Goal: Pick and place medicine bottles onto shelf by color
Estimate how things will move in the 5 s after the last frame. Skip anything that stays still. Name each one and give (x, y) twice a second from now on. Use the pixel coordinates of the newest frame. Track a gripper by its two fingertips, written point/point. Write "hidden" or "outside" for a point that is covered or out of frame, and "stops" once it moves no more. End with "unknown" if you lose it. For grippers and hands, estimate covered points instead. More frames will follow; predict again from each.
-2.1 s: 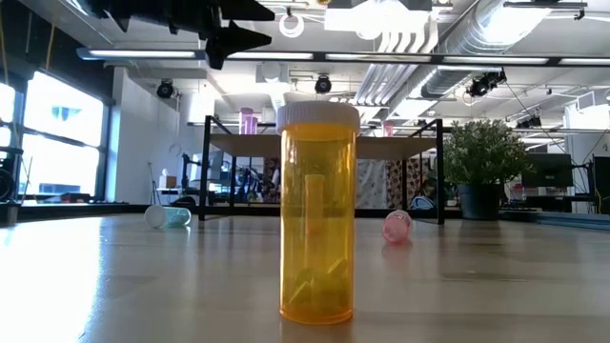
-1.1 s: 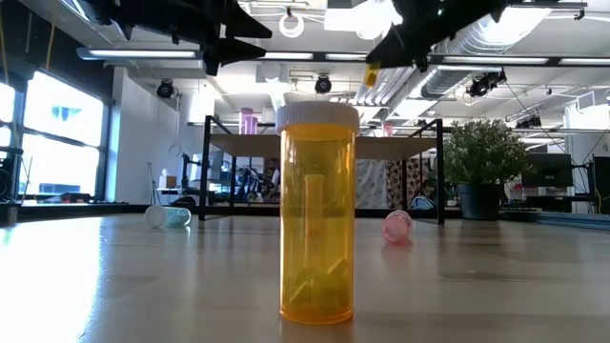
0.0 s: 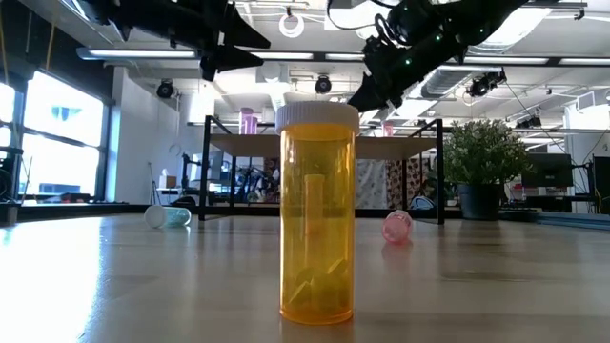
robot's right gripper: (344, 111)/(347, 113) (344, 106)/(347, 108) (341, 120)/(343, 122) (341, 122)/(344, 123) (342, 123)/(346, 125) (342, 122)/(346, 125) (343, 123)/(348, 126) (341, 122)/(347, 125) (338, 117)/(344, 121) (338, 92)/(344, 97) (348, 34)/(354, 47)

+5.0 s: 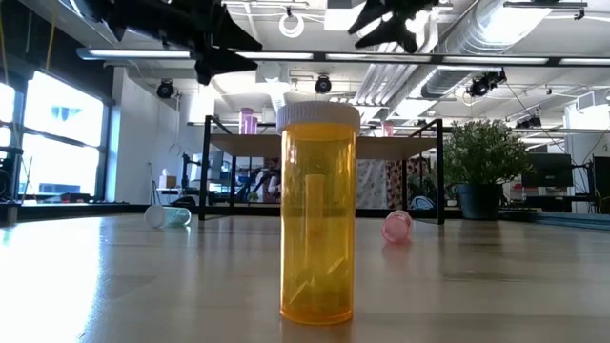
pink pill bottle: (397, 227) (397, 227) (397, 227) (397, 227) (397, 227) (397, 227) (397, 227) (399, 227) (404, 227) (399, 216) (381, 166)
robot's left gripper: (258, 66)/(262, 50) (239, 66)/(242, 51) (238, 69)/(240, 53) stops
robot's right gripper: (348, 34)/(354, 47) (376, 32)/(389, 49) (397, 81)/(419, 98) (347, 39)/(363, 60) (367, 89)/(391, 105) (382, 149)/(409, 160) (385, 186)/(417, 196) (386, 214)/(424, 224) (390, 230)/(420, 237) (396, 231)/(414, 235) (352, 160)/(366, 166)

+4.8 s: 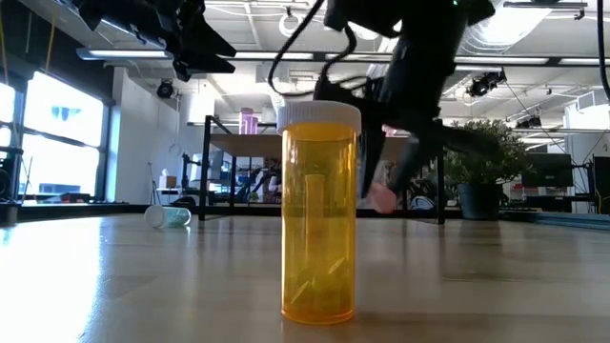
pink pill bottle: (380, 197) (381, 120) (401, 56) (421, 11) (420, 36) (414, 75) (397, 103) (393, 112) (392, 117) stops
robot's left gripper: (235, 69)/(236, 55) (236, 69)/(236, 54) (237, 65)/(238, 50) (243, 49)/(246, 35) stops
robot's right gripper: (366, 198)/(382, 203) (362, 113)/(373, 119) (392, 53)/(401, 57) outside (414, 28)/(420, 31) (406, 68)/(411, 72) (389, 98)/(395, 101) (385, 114)/(391, 116) (385, 116)/(394, 119) (383, 114)/(395, 118) (382, 106)/(395, 110)

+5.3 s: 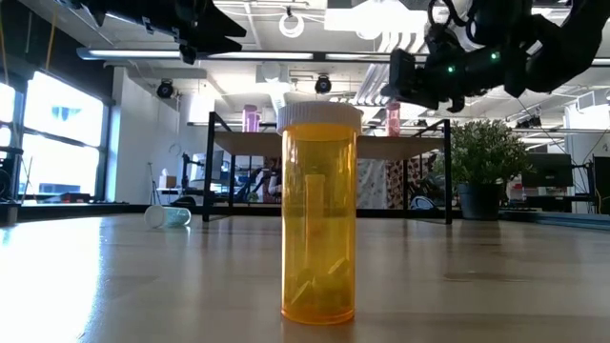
robot's left gripper: (243, 48)/(247, 35) (233, 74)/(236, 63) (219, 102)/(219, 91) (219, 124)/(220, 118) (214, 131)/(217, 127) (216, 126)/(219, 120) (230, 97)/(234, 89) stops
robot's right gripper: (381, 93)/(394, 98) (363, 50)/(376, 55) (377, 26)/(390, 30) (381, 23)/(393, 26) (380, 25)/(392, 28) (372, 32)/(382, 40) (384, 51)/(390, 63) (374, 90)/(381, 96) (374, 114)/(382, 117) (377, 118)/(385, 121) (378, 118)/(388, 121)

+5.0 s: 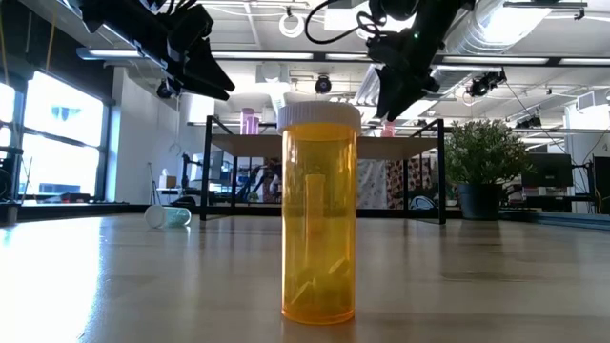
pink pill bottle: (389, 131) (389, 131) (389, 131) (389, 131) (389, 131) (389, 131) (389, 131) (389, 131) (390, 131) (392, 123) (398, 78)
robot's right gripper: (378, 118)/(388, 121) (381, 105)/(395, 111) (383, 71)/(397, 78) (393, 95)/(410, 101) (383, 114)/(401, 119) (380, 126)/(398, 130) (379, 127)/(397, 131) (378, 138)/(396, 141) (384, 142)/(397, 143) (384, 138)/(393, 139) (386, 86)/(395, 89)

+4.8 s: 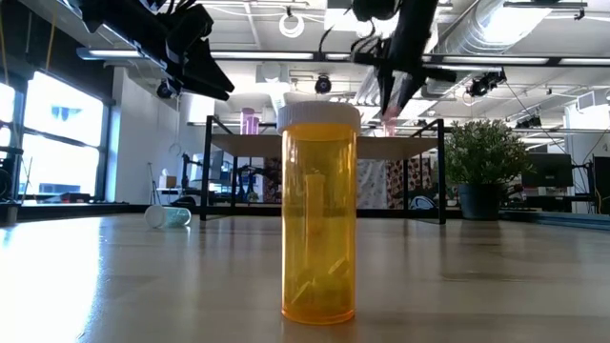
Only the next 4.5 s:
pink pill bottle: (392, 112) (408, 27) (416, 4) (401, 6) (399, 4) hidden hidden hidden hidden hidden
robot's left gripper: (229, 98)/(234, 90) (231, 96)/(234, 87) (232, 95)/(234, 85) (235, 91)/(236, 79) (254, 12)/outside outside outside outside outside outside
robot's right gripper: (384, 116)/(393, 118) (401, 29)/(409, 33) outside (390, 8)/(400, 10) outside outside outside outside outside outside

